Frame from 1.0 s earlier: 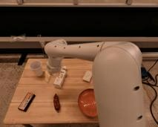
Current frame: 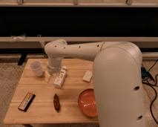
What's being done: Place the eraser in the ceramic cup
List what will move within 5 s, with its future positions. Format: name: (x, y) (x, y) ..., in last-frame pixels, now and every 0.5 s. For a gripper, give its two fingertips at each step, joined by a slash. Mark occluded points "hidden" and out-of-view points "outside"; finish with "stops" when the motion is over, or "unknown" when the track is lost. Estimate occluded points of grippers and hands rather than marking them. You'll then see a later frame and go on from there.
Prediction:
robot's right gripper: (46, 84)/(57, 76) (46, 84)/(57, 76) (46, 84)/(57, 76) (41, 86)/(50, 75) (32, 88)/(34, 74) (25, 95)/(20, 81) (23, 104)/(15, 92) (24, 105)/(15, 95) (27, 105)/(18, 96) (27, 110)/(18, 101) (28, 111)/(19, 103)

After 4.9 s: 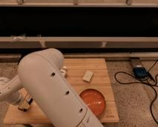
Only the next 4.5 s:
black eraser with orange label: (27, 102) (28, 99) (24, 89) (21, 75) (18, 65) (19, 62) (24, 62) (28, 62) (31, 62) (33, 63)
robot's right gripper: (28, 111)/(19, 102) (25, 106)/(22, 102) (20, 95)/(20, 94) (15, 79)/(14, 78) (14, 66)/(14, 65) (15, 63)/(15, 63) (20, 62)/(20, 62) (23, 63)/(24, 60) (23, 66)/(28, 58) (26, 67)/(32, 57)

